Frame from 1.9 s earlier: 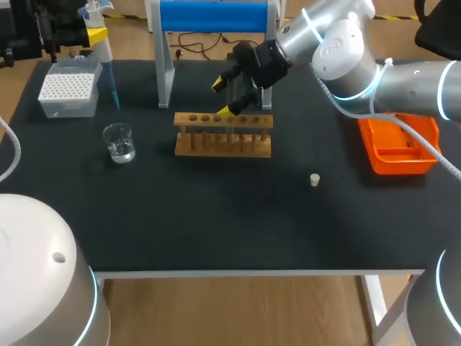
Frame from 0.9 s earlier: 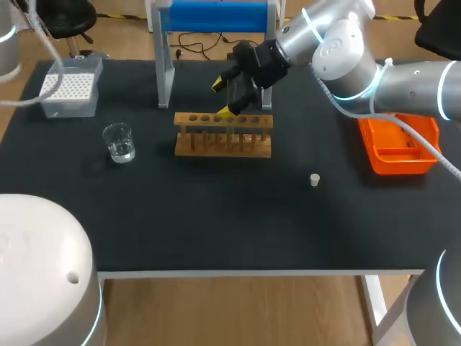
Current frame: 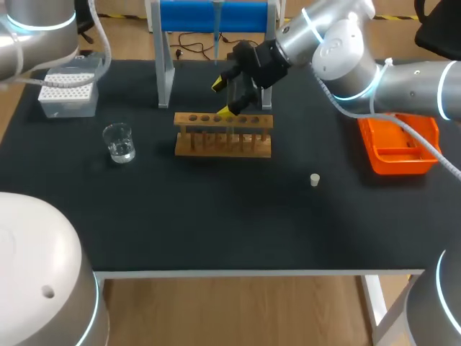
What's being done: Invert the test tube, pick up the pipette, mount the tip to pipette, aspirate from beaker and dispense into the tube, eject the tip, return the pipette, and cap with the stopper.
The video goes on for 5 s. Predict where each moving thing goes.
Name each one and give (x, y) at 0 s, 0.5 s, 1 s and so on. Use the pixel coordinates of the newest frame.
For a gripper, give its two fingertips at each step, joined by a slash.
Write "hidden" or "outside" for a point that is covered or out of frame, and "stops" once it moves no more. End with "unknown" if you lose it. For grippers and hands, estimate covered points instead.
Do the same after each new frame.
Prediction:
white pipette with blue tip: (218, 1) (218, 1) (219, 2) (223, 2) (226, 2) (227, 3) (226, 5) (225, 7) (226, 5) (228, 3) (230, 3)

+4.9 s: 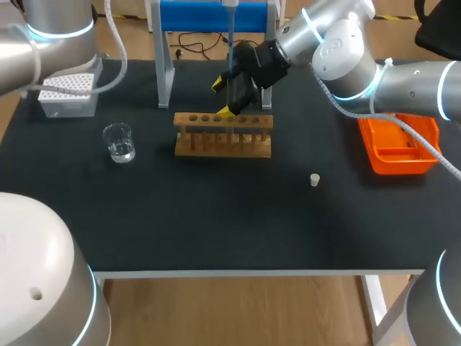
white pipette with blue tip: (230, 2) (230, 4) (230, 7) (227, 7) (228, 8) (229, 10) (226, 11) (227, 11) (226, 15) (226, 18) (227, 21)
robot's left gripper: outside outside outside outside outside outside outside outside outside outside outside/(235, 4)

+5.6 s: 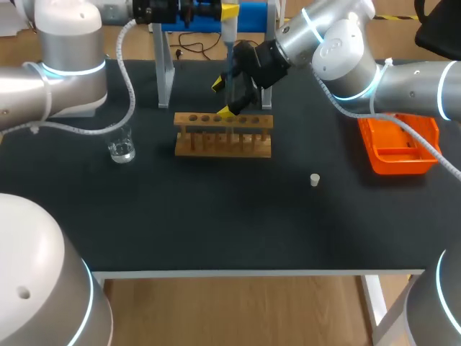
white pipette with blue tip: (229, 24) (228, 27) (229, 30) (230, 31) (230, 32) stops
robot's left gripper: (238, 0)/(239, 7) (237, 3)/(238, 10) (238, 6)/(239, 13) (240, 8)/(241, 14) (240, 10)/(241, 16) stops
robot's right gripper: (217, 116)/(212, 93) (217, 116)/(212, 93) (217, 116)/(212, 93) (217, 116)/(212, 93) (217, 116)/(212, 93) (217, 116)/(212, 93) (217, 116)/(212, 93) (217, 116)/(212, 93) (218, 116)/(213, 93) (224, 112)/(219, 89) (233, 110)/(228, 86)

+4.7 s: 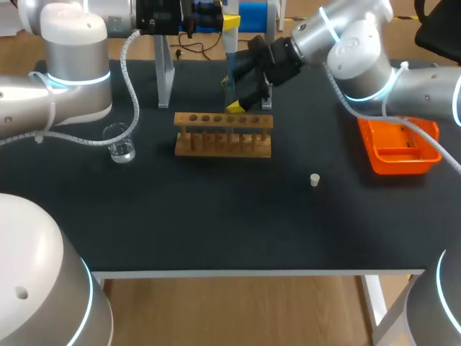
robot's right gripper: (227, 110)/(222, 87) (240, 107)/(236, 82) (255, 70)/(257, 43) (265, 28)/(275, 1) (270, 17)/outside (262, 5)/outside outside outside outside outside outside

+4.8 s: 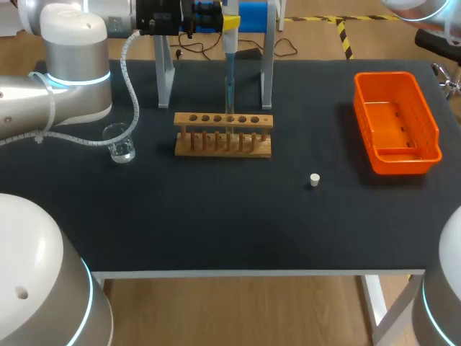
robot's right gripper: outside outside outside outside outside outside outside outside (279, 71)/(281, 42) (262, 103)/(261, 75) (246, 112)/(242, 86)

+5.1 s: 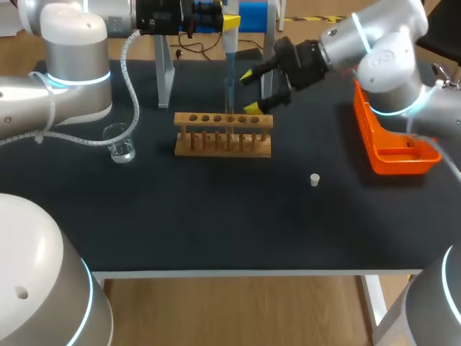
white pipette with blue tip: (230, 35) (230, 35) (230, 35) (230, 35) (230, 35) (231, 33) (232, 28) (233, 20) (233, 14) (233, 8) (232, 4)
robot's left gripper: (238, 12)/(240, 18) (238, 12)/(240, 18) (238, 12)/(240, 18) (238, 12)/(240, 18) (238, 12)/(240, 18) (239, 9)/(241, 15) (240, 3)/(241, 9) outside/(244, 0) outside outside outside
robot's right gripper: (243, 111)/(239, 85) (227, 114)/(223, 90) (221, 119)/(218, 96) stops

